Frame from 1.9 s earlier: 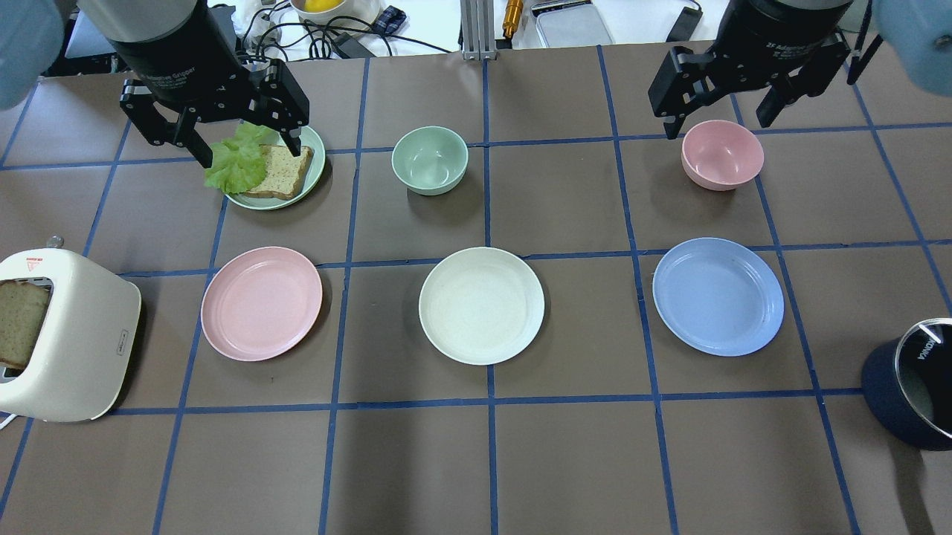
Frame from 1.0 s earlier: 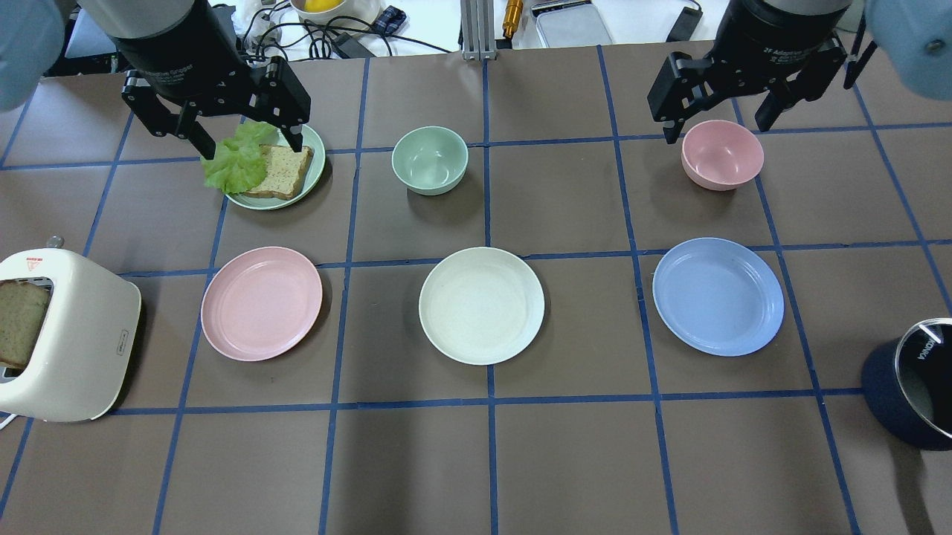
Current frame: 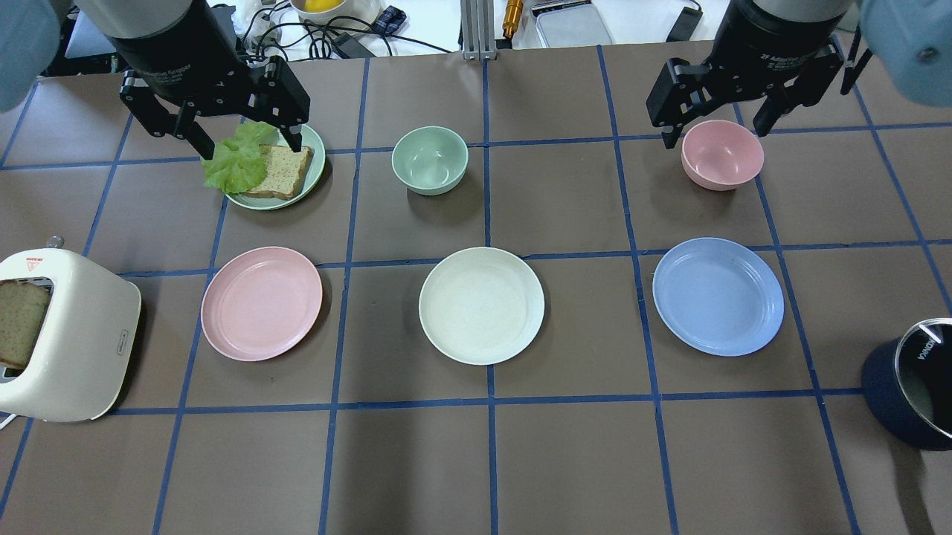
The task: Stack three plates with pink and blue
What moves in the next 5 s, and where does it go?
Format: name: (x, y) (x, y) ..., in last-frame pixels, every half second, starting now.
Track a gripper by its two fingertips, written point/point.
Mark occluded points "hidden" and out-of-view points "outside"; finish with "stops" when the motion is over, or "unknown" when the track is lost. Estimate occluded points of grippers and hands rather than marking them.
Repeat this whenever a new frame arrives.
robot's left gripper: (215, 153)/(295, 146) (215, 154)/(296, 146) (215, 154)/(295, 147) (214, 155)/(294, 148) (214, 157)/(294, 150) (212, 154)/(292, 147) (212, 153)/(293, 146) (212, 153)/(293, 145) (217, 162)/(296, 155) (257, 208)/(323, 208) (255, 262)/(312, 267)
robot's right gripper: (670, 141)/(754, 131) (671, 142)/(752, 131) (721, 140)/(799, 128) (753, 157)/(827, 145) (755, 193)/(821, 181) (757, 215)/(818, 205) (760, 218)/(819, 207) (760, 218)/(818, 207) (761, 215)/(819, 204) (756, 238)/(813, 228) (759, 259)/(813, 247)

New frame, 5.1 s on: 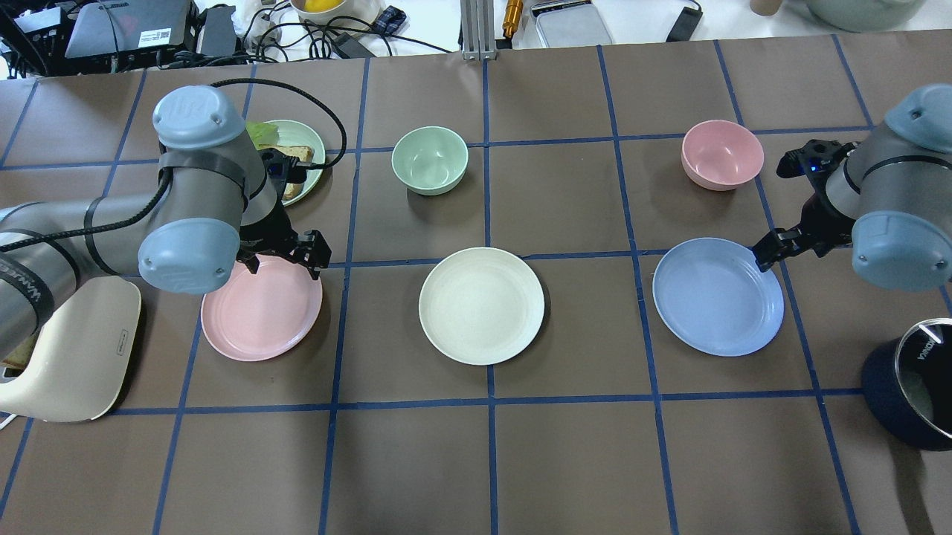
pink plate: (262, 303) (262, 303) (264, 297) (267, 289) (295, 279) (357, 262) (422, 271) (462, 295) (471, 302) (475, 304) (478, 305)
blue plate: (718, 296) (718, 296) (718, 296) (718, 296) (718, 296) (718, 296) (721, 297) (722, 295) (729, 278) (737, 255) (743, 231)
robot's left gripper: (258, 267)/(314, 272) (276, 283)/(329, 287) (288, 291)/(334, 294) (316, 293)/(325, 293) (341, 271)/(344, 271) (403, 236)/(406, 236) (482, 248)/(484, 248) (521, 277)/(524, 277) (531, 284)/(534, 283) (515, 279)/(548, 276) (461, 222)/(523, 214)
robot's right gripper: (761, 264)/(815, 251) (764, 275)/(814, 260) (761, 280)/(809, 267) (762, 285)/(802, 277) (770, 289)/(800, 284) (769, 293)/(794, 290) (774, 292)/(788, 291) (778, 289)/(780, 289) (794, 264)/(796, 264) (821, 229)/(823, 229) (834, 202)/(836, 202)

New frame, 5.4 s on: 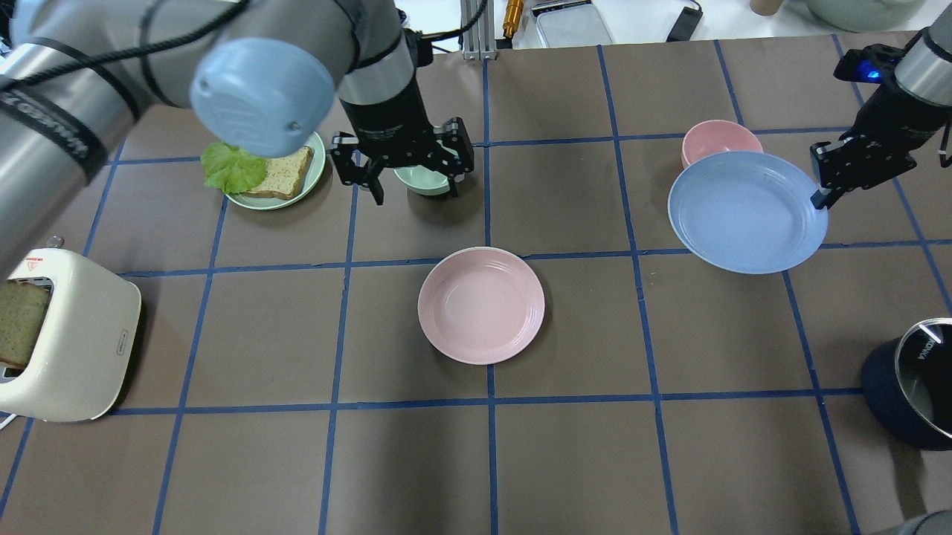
blue plate: (748, 213) (686, 212) (622, 212) (587, 226) (548, 259) (520, 271) (509, 280) (499, 288) (489, 289) (480, 290) (477, 291)
robot's left gripper: (385, 199)/(453, 191) (293, 185)/(370, 176) (253, 173)/(328, 164) (233, 168)/(309, 163) (227, 167)/(304, 162) (228, 164)/(305, 158) (219, 163)/(297, 158) stops
robot's right gripper: (817, 204)/(820, 204) (740, 200)/(743, 201) (687, 208)/(689, 208) (637, 233)/(640, 233) (613, 255)/(615, 255) (586, 270)/(589, 270) (574, 282)/(576, 283) (562, 293)/(564, 293) (549, 296)/(552, 297) (538, 297)/(541, 297) (539, 297)/(541, 298)

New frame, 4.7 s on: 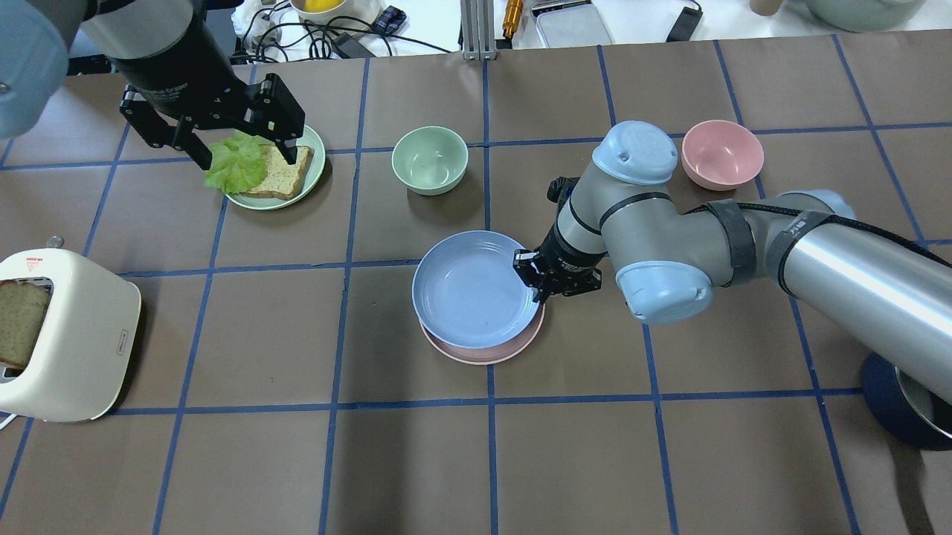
robot's right gripper: (538, 297)/(540, 297) (540, 299)/(542, 299) (542, 304)/(545, 305) (526, 277)/(565, 287) (544, 229)/(587, 234) (595, 190)/(643, 190) (677, 178)/(732, 175) (685, 174)/(764, 169) (689, 174)/(772, 169) (691, 176)/(774, 171) (684, 180)/(767, 174)

